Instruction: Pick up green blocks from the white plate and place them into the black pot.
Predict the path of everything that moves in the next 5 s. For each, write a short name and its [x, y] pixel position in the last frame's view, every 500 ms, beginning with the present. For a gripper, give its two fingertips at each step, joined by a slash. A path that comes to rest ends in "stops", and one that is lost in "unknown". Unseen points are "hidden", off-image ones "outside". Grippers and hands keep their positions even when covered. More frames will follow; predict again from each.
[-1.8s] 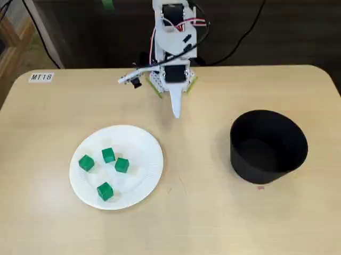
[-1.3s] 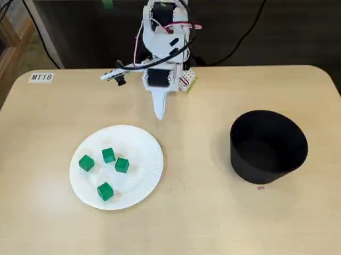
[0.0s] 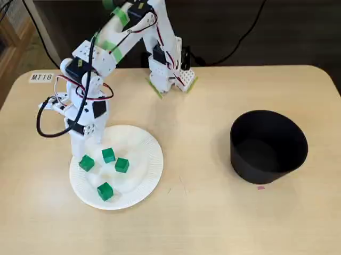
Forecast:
green block: [86, 163] [92, 158] [98, 153] [104, 148] [227, 122] [260, 120] [266, 136] [270, 156] stops
gripper: [96, 145]/[79, 161] [90, 158]/[75, 173] [88, 164]/[82, 170] [103, 152]/[99, 159] [236, 125]/[241, 126] [267, 124]/[274, 125] [256, 127]/[275, 130] [176, 157]/[176, 157] [115, 169]/[101, 181] [108, 179]/[87, 196] [109, 178]/[90, 194]

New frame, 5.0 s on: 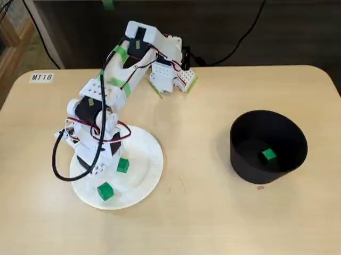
green block: [106, 191] [105, 188] [105, 185] [130, 179] [192, 171] [255, 163] [262, 167] [259, 170] stops
gripper: [109, 178]/[90, 194] [113, 184]/[99, 196] [107, 191]/[100, 197] [159, 167]/[156, 170] [277, 131]/[284, 130] [266, 128]/[293, 128] [222, 130]/[222, 130] [145, 144]/[145, 144] [133, 144]/[128, 156] [125, 151]/[115, 173] [125, 161]/[116, 183]

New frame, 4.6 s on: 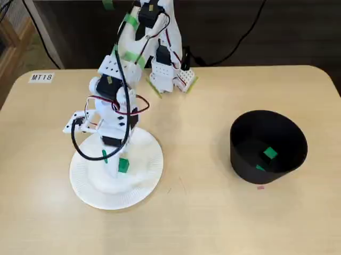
green block: [122, 165] [121, 165] [126, 158] [174, 128] [275, 126] [275, 145] [274, 165] [273, 166] stops
gripper: [125, 152]/[115, 175] [124, 164]/[116, 180] [117, 163]/[113, 169] [181, 132]/[181, 132] [278, 128]/[284, 126] [275, 138]/[282, 137] [258, 137]/[270, 137] [156, 127]/[156, 127] [117, 126]/[117, 126] [123, 133]/[103, 142] [116, 149]/[96, 158]

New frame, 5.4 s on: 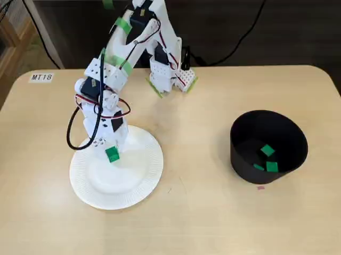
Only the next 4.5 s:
green block: [112, 154] [90, 160] [210, 121] [266, 106] [261, 124] [259, 150] [260, 146] stops
gripper: [116, 153]/[107, 157] [94, 160]/[85, 163] [209, 125]/[209, 120] [263, 111]/[266, 106] [261, 121]/[266, 118] [255, 124]/[282, 116] [203, 105]/[203, 105] [172, 110]/[172, 110] [175, 121]/[175, 121] [172, 126]/[172, 126]

